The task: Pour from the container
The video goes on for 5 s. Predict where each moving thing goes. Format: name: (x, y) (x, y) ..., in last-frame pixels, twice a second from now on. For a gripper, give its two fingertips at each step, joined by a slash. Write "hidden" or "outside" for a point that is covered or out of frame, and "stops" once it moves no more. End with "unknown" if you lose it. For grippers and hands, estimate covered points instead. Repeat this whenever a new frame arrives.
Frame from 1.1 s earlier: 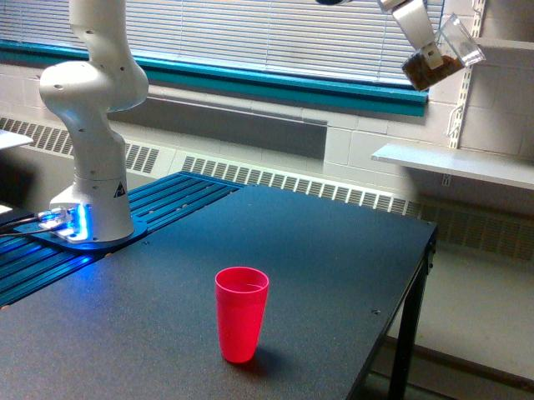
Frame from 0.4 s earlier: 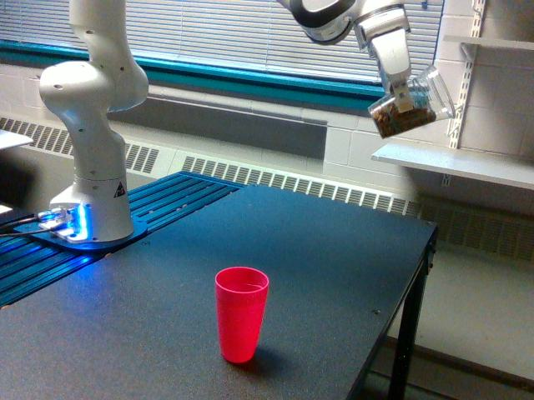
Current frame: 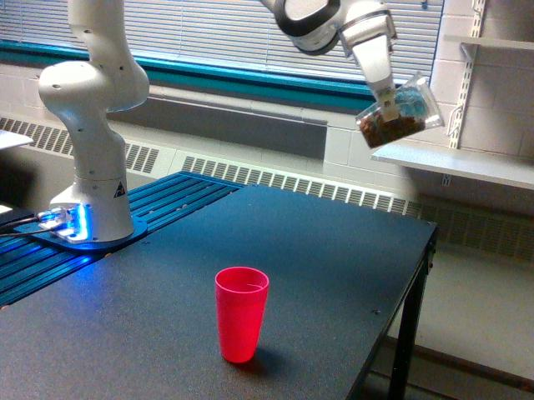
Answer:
clear plastic container: (400, 112) (357, 132) (305, 148) (253, 168) (220, 183) (209, 199) (199, 215) (201, 216) (204, 217) stops
brown almonds: (388, 128) (345, 149) (294, 165) (239, 183) (207, 197) (195, 208) (186, 218) (190, 218) (195, 220) (199, 222) (204, 224)
gripper: (394, 120)/(394, 120) (352, 139)/(353, 140) (299, 156)/(301, 157) (247, 176)/(250, 177) (215, 191)/(219, 191) (202, 204)/(206, 204) (192, 216)/(195, 217) (193, 215)/(197, 215) (196, 215)/(200, 216) stops

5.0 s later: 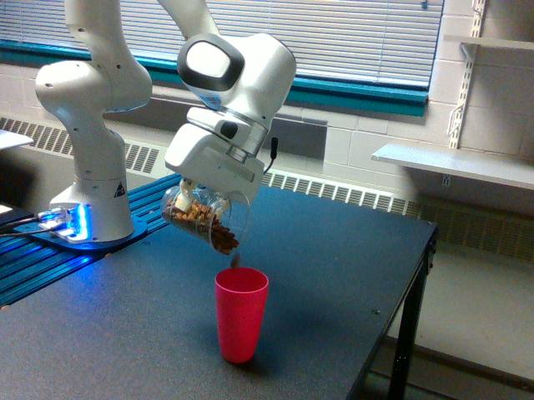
brown almonds: (204, 224) (207, 227) (209, 226) (209, 223) (209, 223) (210, 226) (207, 230) (202, 234) (201, 235) (205, 238) (209, 242)

